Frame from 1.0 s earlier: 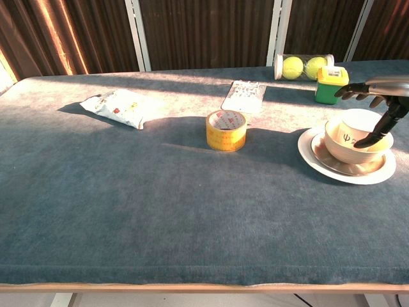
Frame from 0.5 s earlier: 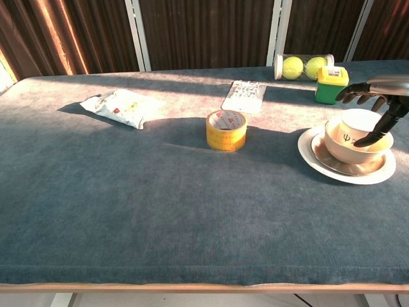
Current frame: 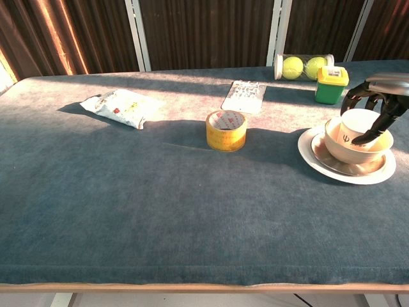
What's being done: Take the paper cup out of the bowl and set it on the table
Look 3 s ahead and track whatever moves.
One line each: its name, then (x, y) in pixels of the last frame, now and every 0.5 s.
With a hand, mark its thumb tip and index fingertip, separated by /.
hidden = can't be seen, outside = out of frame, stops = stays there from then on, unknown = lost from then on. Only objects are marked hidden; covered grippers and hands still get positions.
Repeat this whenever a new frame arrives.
white paper cup: (358, 132) (367, 135) (351, 113) (317, 132) (289, 168) (288, 171) (288, 171)
five-fingered robot hand: (353, 142)/(342, 114) (354, 141)/(352, 116) (340, 117)/(339, 88) (309, 136)/(302, 105) (279, 171)/(273, 143) (288, 178)/(265, 139) (316, 143)/(286, 73)

